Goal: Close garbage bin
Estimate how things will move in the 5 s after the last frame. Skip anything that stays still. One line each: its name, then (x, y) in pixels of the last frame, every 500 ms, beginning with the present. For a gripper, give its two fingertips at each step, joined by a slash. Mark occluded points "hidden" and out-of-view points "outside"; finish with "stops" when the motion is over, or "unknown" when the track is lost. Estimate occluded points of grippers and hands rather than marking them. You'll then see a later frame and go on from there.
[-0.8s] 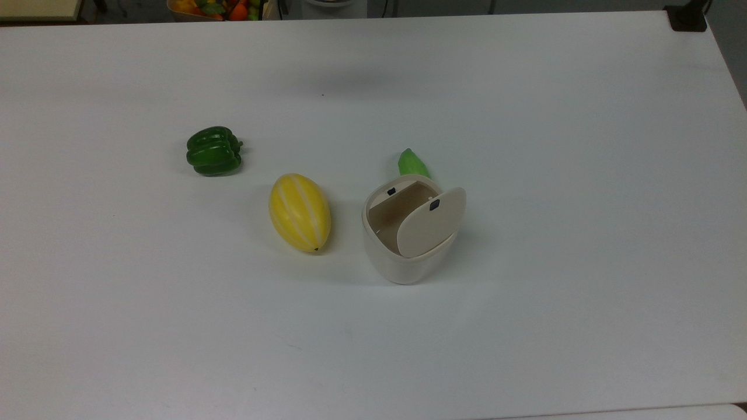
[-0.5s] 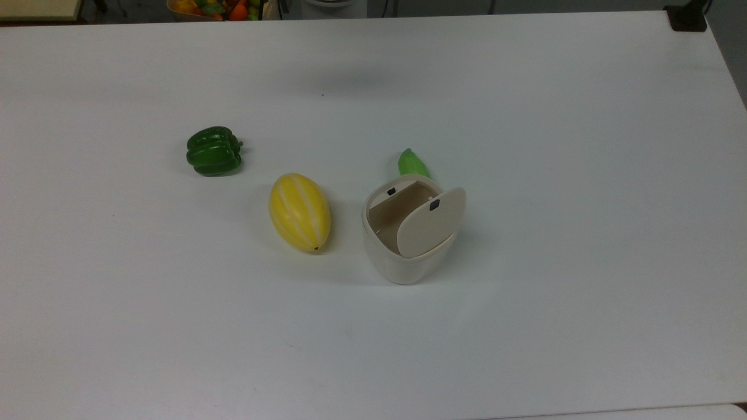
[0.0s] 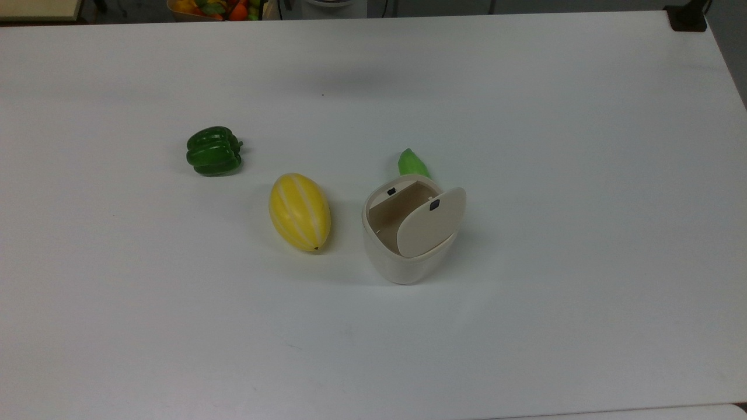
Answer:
beige garbage bin lid: (432, 223) (432, 223) (432, 223) (432, 223) (432, 223) (432, 223) (432, 223) (432, 223) (430, 222) (424, 217) (416, 213)
gripper: (228, 1)/(289, 9) (229, 12)/(291, 15) (239, 20)/(272, 19) (270, 28)/(271, 28) (299, 56)/(300, 56) (348, 106)/(349, 106) (400, 180)/(401, 179) (423, 230)/(424, 230) (440, 212)/(441, 212) (420, 207)/(420, 207) (411, 203)/(412, 203)

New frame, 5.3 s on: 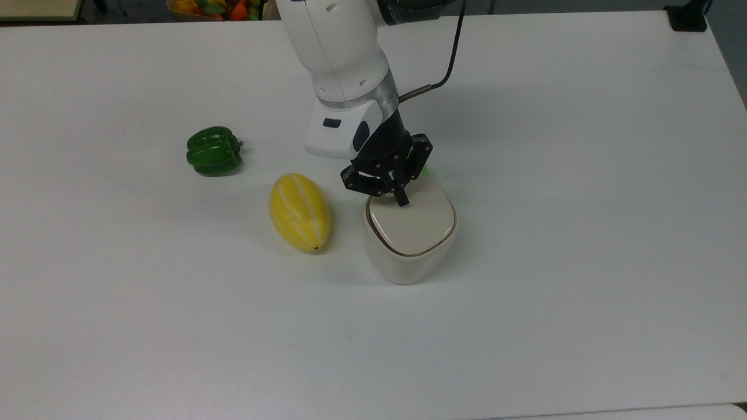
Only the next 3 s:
gripper: (406, 204)/(406, 203) (403, 203)/(404, 203) (403, 204)/(404, 203) (401, 201)/(401, 200) (347, 137)/(350, 136) (269, 35)/(278, 34) (236, 9)/(283, 7)

